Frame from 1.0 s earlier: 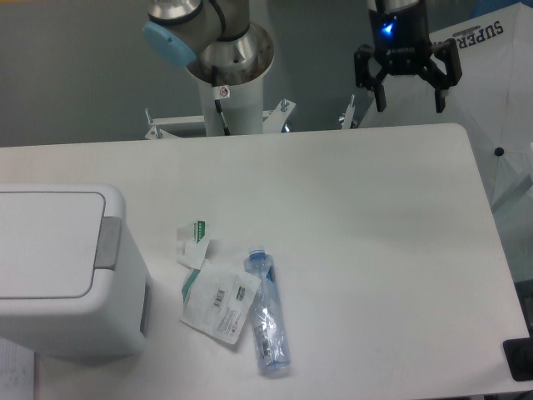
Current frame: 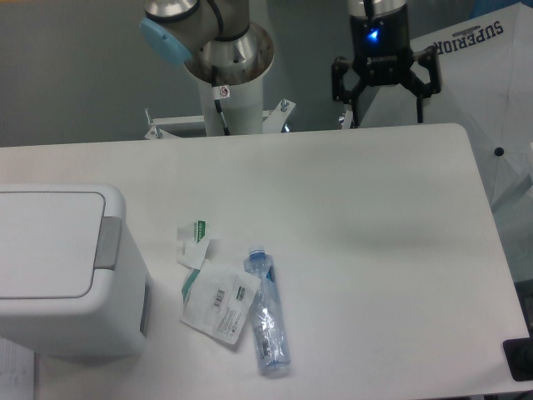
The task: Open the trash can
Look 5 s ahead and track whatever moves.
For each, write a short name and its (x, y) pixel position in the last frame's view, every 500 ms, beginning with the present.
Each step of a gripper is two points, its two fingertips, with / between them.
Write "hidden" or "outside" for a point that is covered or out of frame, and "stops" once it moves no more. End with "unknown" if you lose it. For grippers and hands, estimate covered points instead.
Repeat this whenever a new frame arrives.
gripper: (419, 120)/(360, 125) (379, 134)/(317, 139) (292, 181)/(228, 176) (237, 238)/(169, 233) (208, 270)/(139, 269) (189, 265)/(120, 265) (184, 262)/(116, 261) stops

